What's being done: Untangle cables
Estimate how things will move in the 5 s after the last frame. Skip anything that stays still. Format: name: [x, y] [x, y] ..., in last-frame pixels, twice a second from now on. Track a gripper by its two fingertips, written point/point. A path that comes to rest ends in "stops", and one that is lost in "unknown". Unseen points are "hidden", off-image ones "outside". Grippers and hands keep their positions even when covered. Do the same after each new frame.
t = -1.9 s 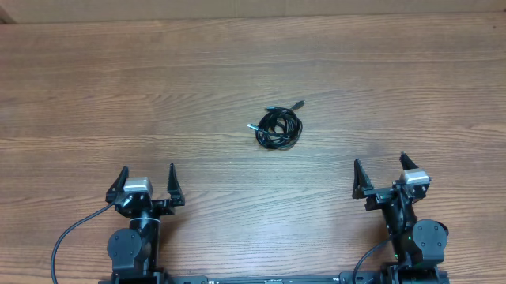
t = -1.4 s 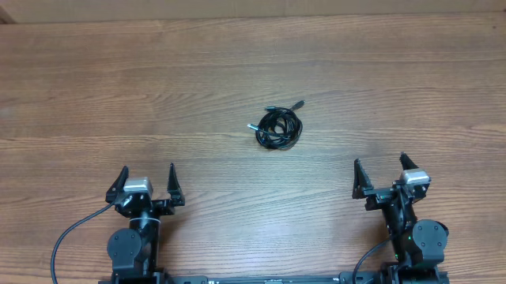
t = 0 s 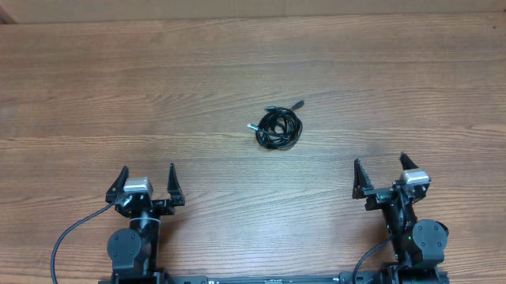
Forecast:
robot's left gripper: [128, 168]/[171, 165] [131, 167]/[174, 166] [154, 153]/[195, 173] [132, 174]/[183, 190] [146, 167]/[194, 186] [150, 177]/[196, 194] [141, 172]/[187, 178] [153, 180]/[196, 187] [168, 189]/[204, 180] [200, 144]/[245, 137] [235, 130]/[275, 122]

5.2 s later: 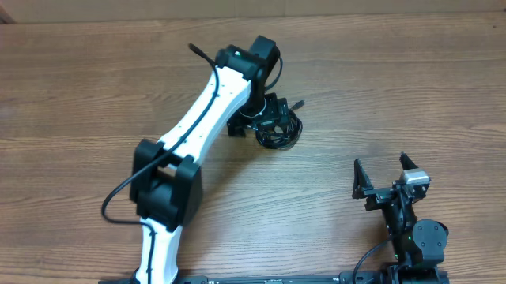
black cable bundle: [278, 127] [278, 127] [276, 129] [275, 129] [275, 134] [269, 132] [260, 123] [252, 114] [249, 125] [248, 142] [248, 142]
robot's left gripper: [247, 135]/[283, 127] [245, 132]/[271, 125] [250, 132]/[263, 129] [249, 134]/[263, 131] [255, 138]/[260, 137] [249, 126]/[249, 126] [253, 95]/[253, 95] [254, 94]/[254, 94] [249, 97]/[250, 97] [228, 105]/[266, 98] [224, 107]/[266, 99]

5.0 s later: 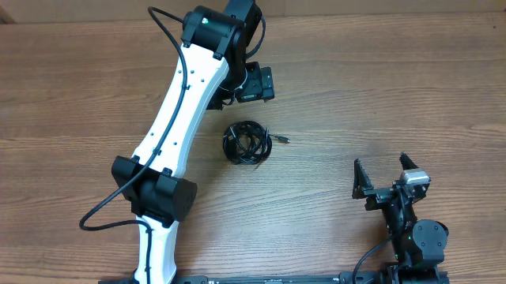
robot's left gripper: [224, 107]/[266, 99] [221, 119]/[272, 117] [177, 158]/[229, 152] [142, 154]/[194, 139] [142, 155]/[194, 139] [150, 157]/[201, 142] stops
robot's right gripper: [358, 162]/[400, 156] [358, 162]/[400, 156] [358, 162]/[400, 156] [358, 162]/[400, 156] [358, 162]/[400, 156] [358, 162]/[400, 156] [358, 162]/[400, 156] [358, 162]/[400, 156] [357, 162]/[399, 155] [351, 163]/[383, 155] [360, 167]/[395, 145]

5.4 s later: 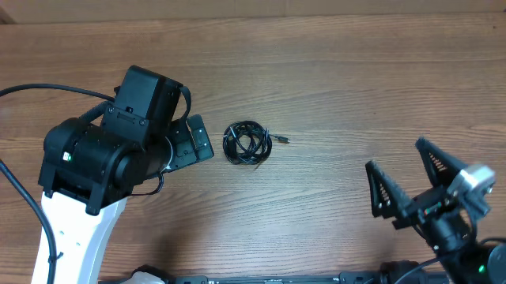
robot's left gripper: [152, 159]/[202, 141] [152, 159]/[202, 141] [152, 159]/[202, 141] [152, 159]/[202, 141] [154, 155]/[203, 136] [160, 159]/[206, 135] [137, 158]/[181, 127] [139, 151]/[184, 128] [142, 150]/[188, 129] stops
robot's right gripper: [371, 161]/[417, 139] [362, 158]/[405, 132] [364, 142]/[403, 120] [336, 117]/[364, 116] [294, 124]/[319, 131] [265, 135]/[299, 144] [245, 152]/[280, 156] [232, 156]/[261, 146] [234, 149]/[256, 139] [238, 152]/[254, 144] [246, 154]/[246, 154]

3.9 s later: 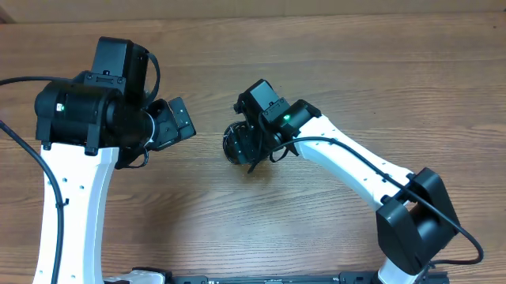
black cable bundle: [248, 142] [248, 143] [248, 144] [248, 144] [249, 136] [250, 139] [254, 122] [249, 98] [256, 122] [256, 119] [234, 162]
robot's left gripper: [142, 150]/[188, 129] [143, 150]/[188, 129] [144, 149]/[189, 128] [145, 149]/[190, 128] [150, 149]/[196, 131] [185, 147]/[224, 140] [220, 135]/[249, 136] [220, 121]/[241, 122] [220, 117]/[220, 117] [201, 121]/[235, 119] [203, 125]/[238, 123]
robot's right gripper: [234, 152]/[258, 141] [236, 151]/[254, 142] [245, 152]/[246, 152] [239, 132]/[239, 132] [244, 102]/[244, 102] [247, 86]/[247, 86] [234, 87]/[234, 87] [232, 101]/[232, 101] [241, 105]/[241, 105] [257, 93]/[258, 93] [257, 90]/[258, 90]

